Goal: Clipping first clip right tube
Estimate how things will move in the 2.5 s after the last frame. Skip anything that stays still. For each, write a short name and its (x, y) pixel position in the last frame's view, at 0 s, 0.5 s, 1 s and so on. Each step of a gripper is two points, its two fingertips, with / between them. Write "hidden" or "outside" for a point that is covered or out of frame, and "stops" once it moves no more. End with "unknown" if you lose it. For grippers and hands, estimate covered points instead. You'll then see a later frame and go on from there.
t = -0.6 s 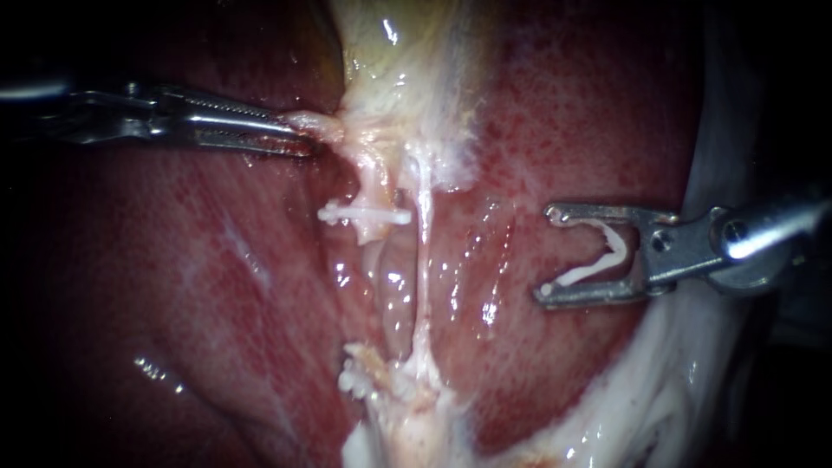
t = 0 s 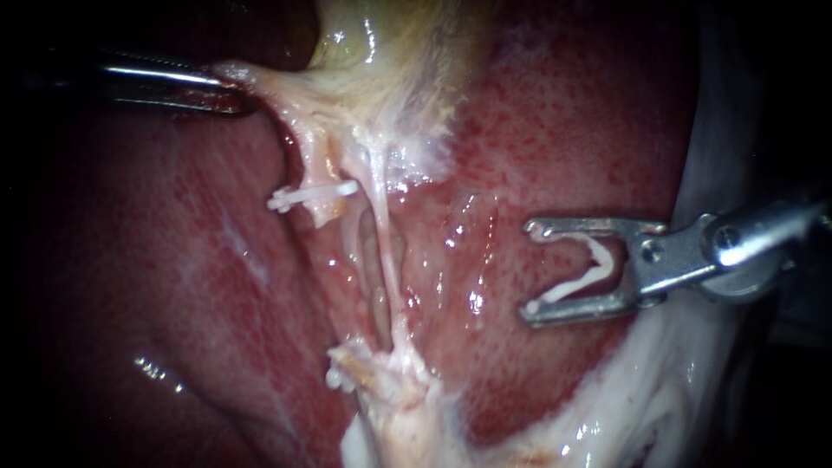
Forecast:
white surgical clip: (577, 270) (478, 308) (437, 310) (416, 314) (407, 323) (397, 331)
right gripper: (528, 227)/(525, 313) (435, 273)/(428, 351) (393, 279)/(383, 351) (370, 293)/(363, 350) (355, 315)/(352, 352) (341, 337)/(342, 354)

